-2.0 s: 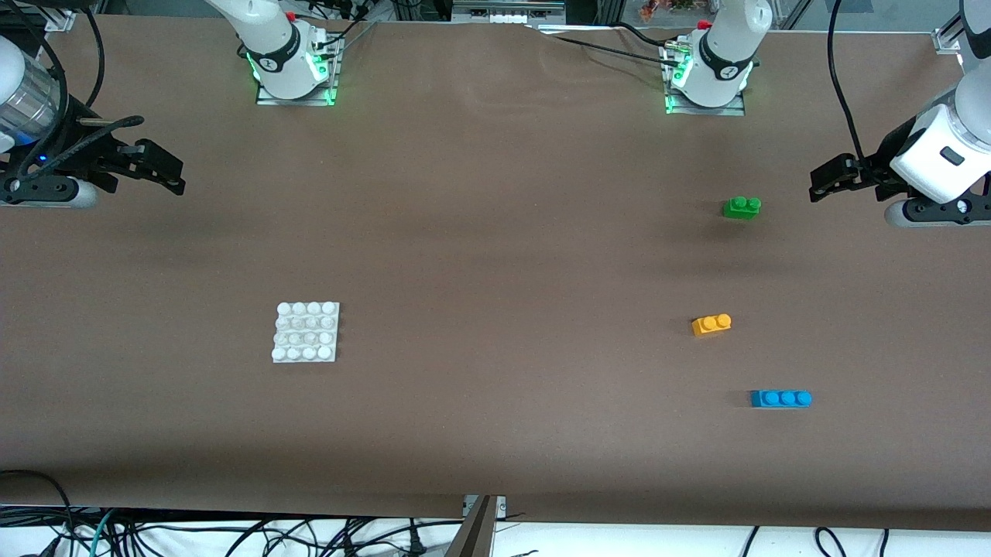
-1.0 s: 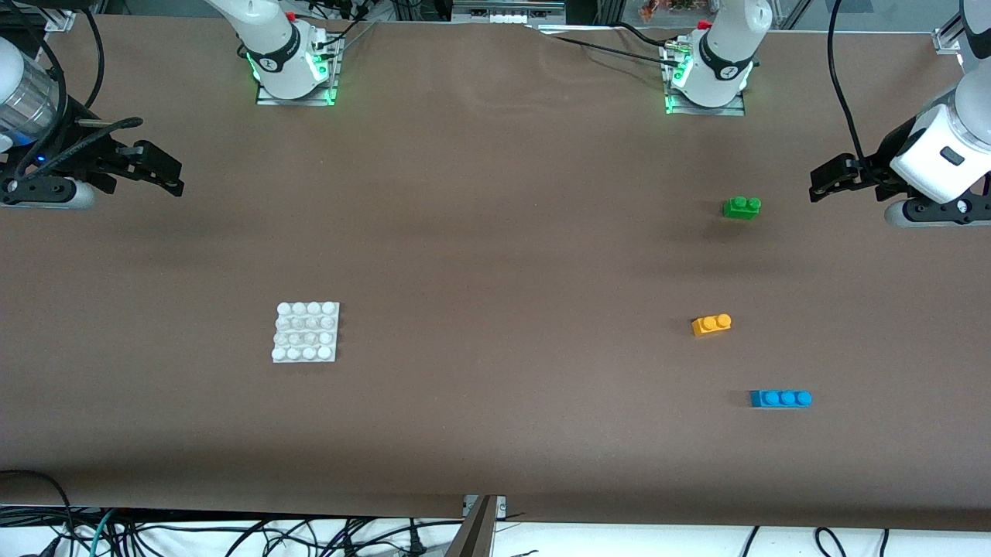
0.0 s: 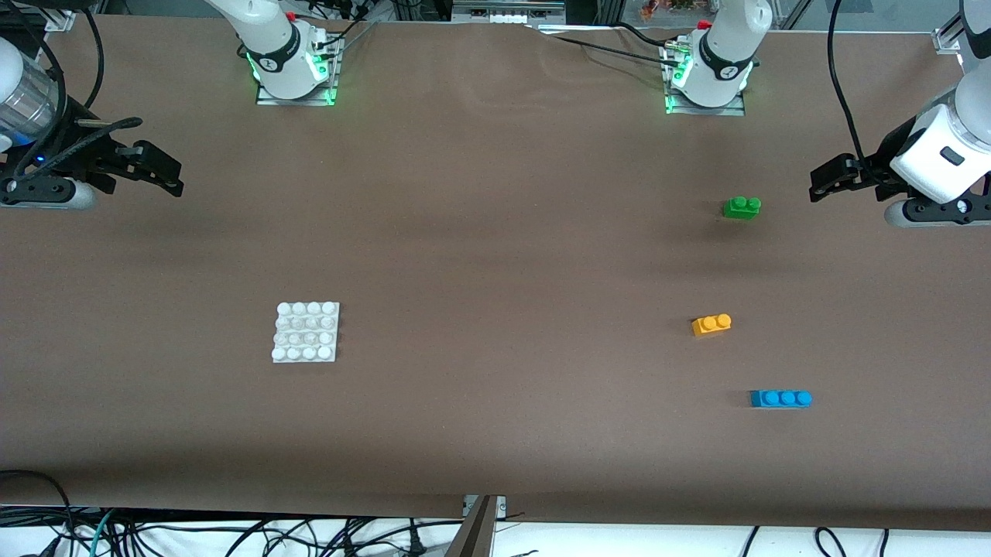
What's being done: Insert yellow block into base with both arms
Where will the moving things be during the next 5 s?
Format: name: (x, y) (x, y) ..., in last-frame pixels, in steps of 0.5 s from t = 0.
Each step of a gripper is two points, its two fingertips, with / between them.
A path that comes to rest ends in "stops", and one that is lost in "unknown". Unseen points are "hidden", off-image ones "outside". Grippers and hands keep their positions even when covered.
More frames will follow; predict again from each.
robot's right gripper: (115, 188)/(177, 190) (115, 188)/(177, 190) (113, 189)/(175, 191) (108, 189)/(170, 193) (121, 204)/(180, 208) (198, 289)/(247, 292) (239, 327)/(280, 330) (249, 330)/(288, 334) (259, 329)/(296, 333) (264, 331)/(301, 335) (274, 335)/(300, 338)

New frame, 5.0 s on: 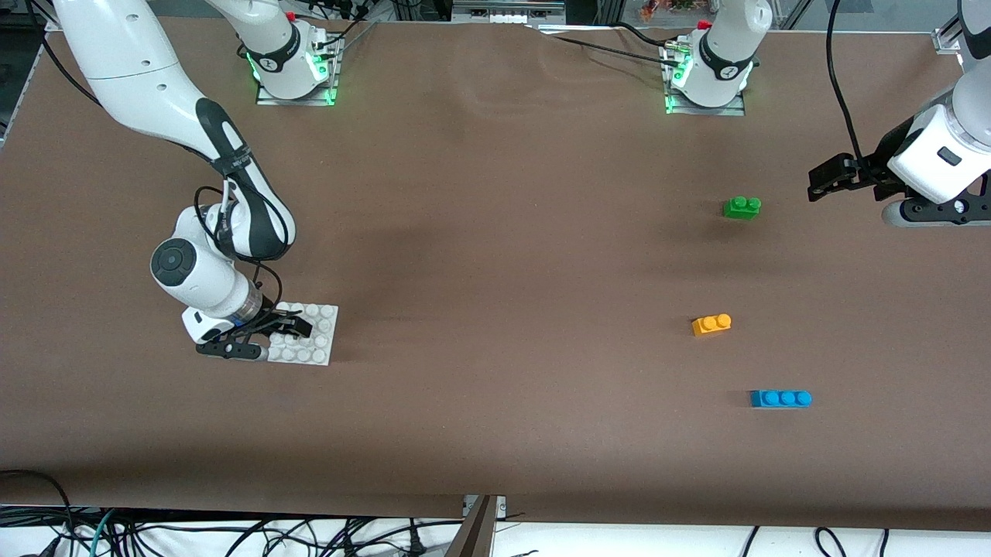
white studded base: (302, 333) (337, 335) (390, 334) (442, 328) (479, 319) (497, 314) (509, 310) (521, 307) stops
robot's left gripper: (811, 196)/(871, 195) (808, 196)/(869, 195) (808, 196)/(869, 195) (808, 196)/(868, 195) (808, 196)/(868, 195) (804, 195)/(865, 195) (803, 195)/(864, 195) (800, 195)/(861, 195) (798, 195)/(859, 195) (788, 208)/(846, 208) (753, 285)/(802, 283)
robot's right gripper: (273, 334)/(300, 337) (299, 340)/(325, 341) (360, 338)/(386, 338) (415, 333)/(441, 333) (453, 327)/(478, 325) (477, 316)/(503, 313) (493, 310)/(519, 307) (496, 312)/(525, 309) (450, 319)/(494, 318) (257, 291)/(309, 292) (138, 193)/(195, 193)

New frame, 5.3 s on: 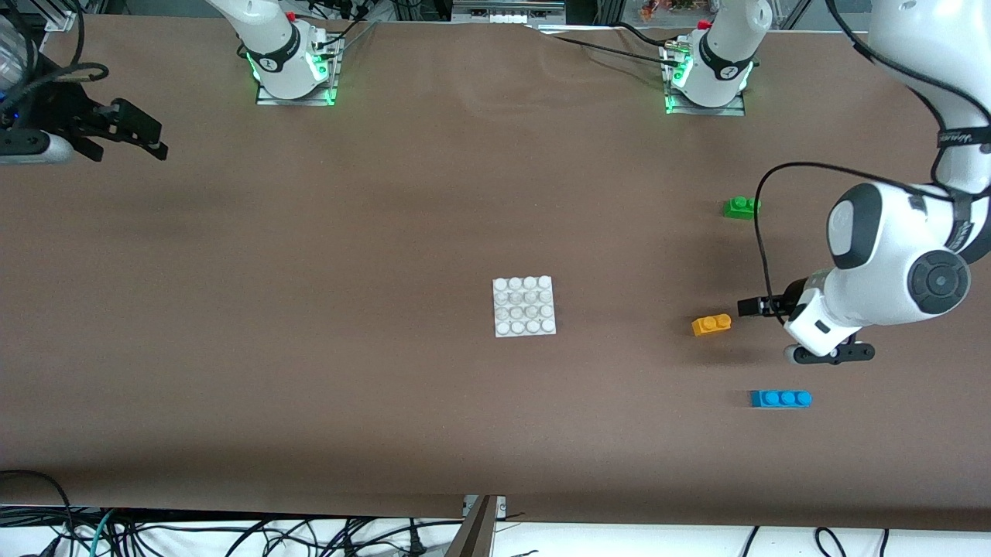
yellow block: (711, 325) (711, 325) (711, 325) (711, 325) (710, 325) (705, 326) (697, 325) hidden hidden (526, 294) (526, 294)
robot's left gripper: (741, 310)/(787, 308) (716, 334)/(757, 331) (695, 332)/(735, 325) (694, 329)/(734, 323) (693, 324)/(728, 319) (697, 325)/(724, 322) (669, 316)/(698, 314) (562, 283)/(592, 286) (505, 284)/(533, 284) stops
robot's right gripper: (105, 158)/(164, 156) (108, 159)/(167, 157) (102, 178)/(161, 176) (82, 180)/(142, 180) stops

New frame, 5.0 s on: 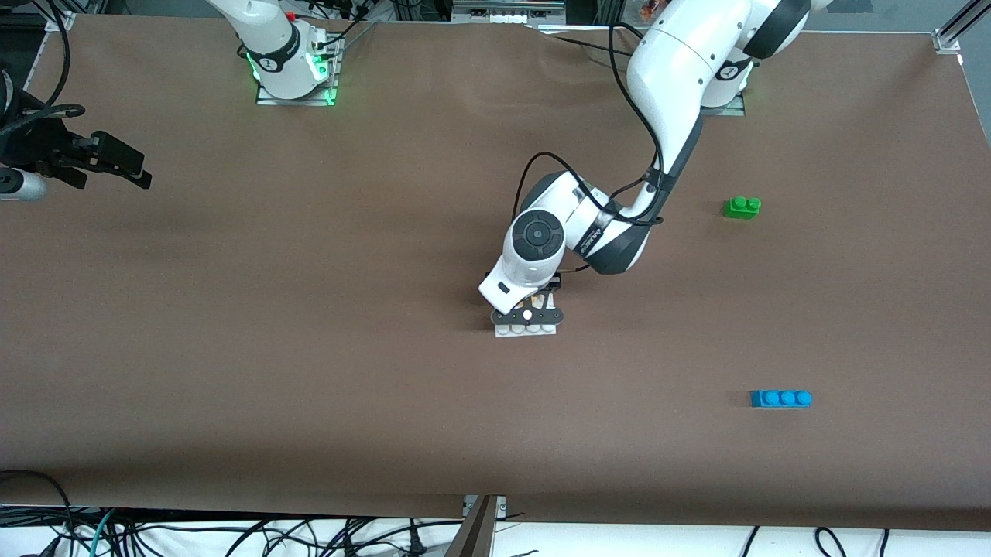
robot's left gripper: (504, 290)/(532, 290) (506, 289)/(534, 289) (506, 288)/(534, 288) (508, 289)/(536, 289) (508, 289)/(536, 289) (509, 290)/(536, 289) (509, 289)/(537, 289) (502, 289)/(543, 289) (542, 294)/(590, 289) (650, 244)/(707, 241) (774, 209)/(835, 215)

